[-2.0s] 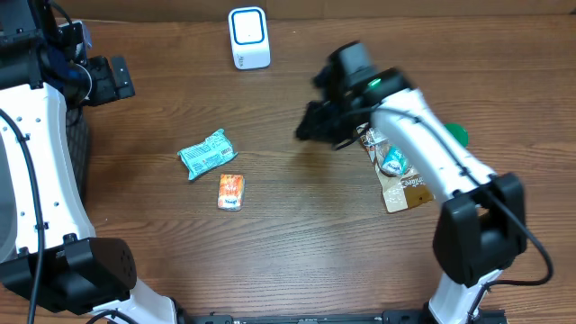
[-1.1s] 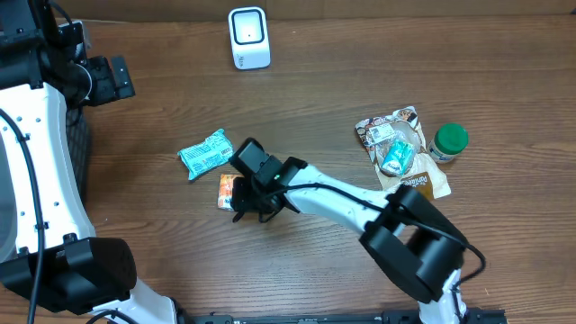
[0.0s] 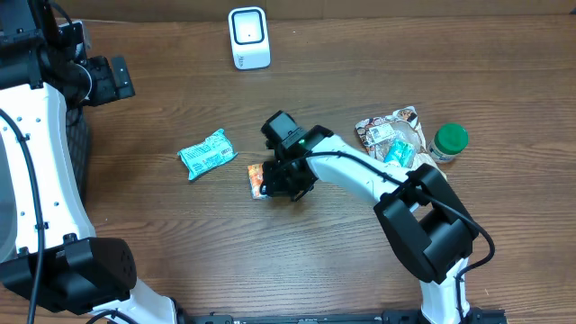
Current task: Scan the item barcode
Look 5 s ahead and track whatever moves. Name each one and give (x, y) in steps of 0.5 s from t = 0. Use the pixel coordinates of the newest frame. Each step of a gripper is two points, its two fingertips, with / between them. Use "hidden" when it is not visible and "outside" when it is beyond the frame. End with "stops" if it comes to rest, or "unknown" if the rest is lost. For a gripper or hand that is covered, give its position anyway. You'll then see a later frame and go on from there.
small orange tissue pack: (261, 181) (257, 161) (274, 136) (287, 116) (285, 119) (293, 124) hidden (246, 22) (246, 22) (244, 21) (260, 29)
robot's right gripper: (273, 192)/(273, 192) (270, 173)/(270, 173) (290, 142)/(290, 142) (301, 131)/(301, 131) (288, 147)/(288, 147) (312, 108)/(312, 108) (294, 13)/(294, 13) (266, 19)/(266, 19) (263, 29)/(263, 29) (263, 32)/(263, 32) (271, 36)/(271, 36)

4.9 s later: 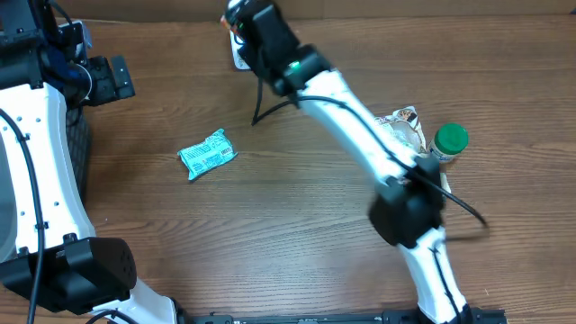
small orange tissue pack: (236, 20) (356, 65) (391, 108) (421, 144) (423, 147) (422, 147) (422, 147) (422, 147) (422, 147) (422, 147) hidden
teal wipes packet: (207, 154) (207, 154) (207, 154) (207, 154) (207, 154) (207, 154) (207, 154) (207, 154) (205, 155) (226, 171) (243, 171)
robot's right gripper: (263, 34)/(263, 34) (374, 87)/(374, 87) (423, 131)/(423, 131) (430, 145)/(433, 146) (420, 144)/(429, 147) (341, 103)/(353, 104) (244, 137)/(258, 133) (227, 152)/(241, 150) (225, 154)/(231, 153) (242, 166)/(242, 166) (277, 137)/(288, 134)

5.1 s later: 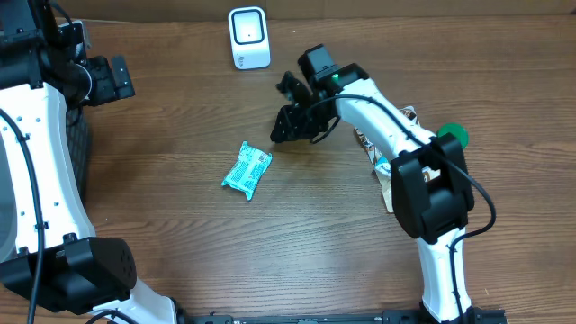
teal wipes packet: (247, 170) (247, 170) hidden hidden (260, 158) (260, 158) (260, 158) (254, 160) (258, 152) (277, 120) (287, 113)
small teal tissue pack: (392, 159) (392, 159) (392, 159) hidden hidden (377, 167) stops
robot's right gripper: (274, 139)/(282, 137) (206, 186)/(213, 184) (242, 194)/(252, 192) (278, 179)/(289, 178) (304, 130)/(324, 130) (295, 127)/(316, 128) (278, 147)/(296, 149) (261, 159)/(267, 161) (266, 156)/(266, 156) (289, 114)/(289, 114) (303, 112)/(303, 112)

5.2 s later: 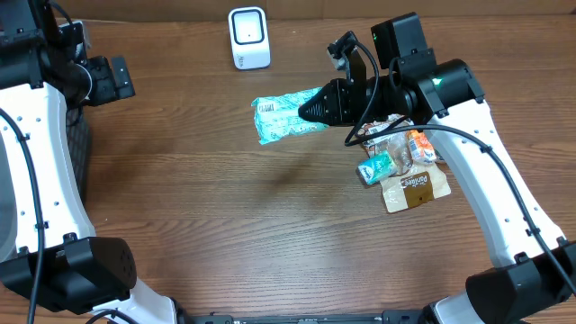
teal wipes packet: (291, 114) (292, 117) (293, 30) hidden hidden (258, 14) (258, 13) hidden (323, 56) (396, 109) (408, 142)
robot's right gripper: (305, 114)/(305, 114) (307, 116)/(307, 116) (329, 29)/(329, 29) outside (265, 3)/(265, 3) (262, 10)/(262, 9) (264, 7)/(264, 7) (263, 4)/(263, 4) (364, 69)/(365, 69) (411, 112)/(411, 112) (420, 145)/(422, 146)

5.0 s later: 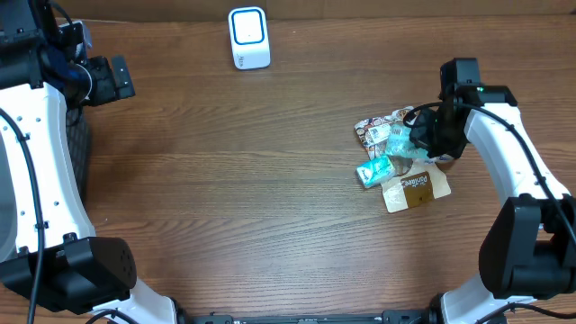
teal wipes packet: (408, 142) (382, 160) (357, 170) stops
small teal tissue pack: (375, 171) (358, 186) (347, 195) stops
robot's right gripper: (420, 145)/(422, 146) (411, 147)/(431, 157) (407, 134)/(432, 142) (388, 156)/(440, 159) (393, 145)/(447, 149) (418, 133)/(470, 137) (420, 167)/(466, 169) (411, 178)/(455, 179) stops

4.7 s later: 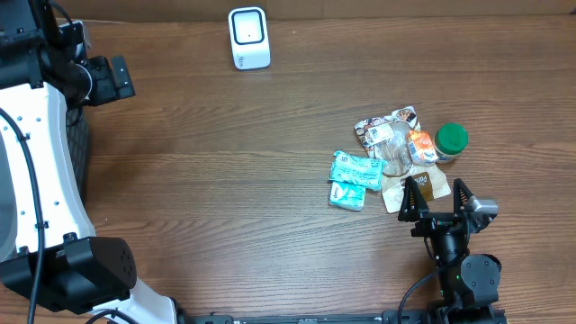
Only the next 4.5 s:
robot's left gripper: (81, 99)/(130, 84) (82, 97)/(132, 83) (103, 79)/(166, 76) (110, 117)/(171, 114) (126, 149)/(183, 150) (143, 181)/(195, 182) (149, 189)/(198, 190) stops

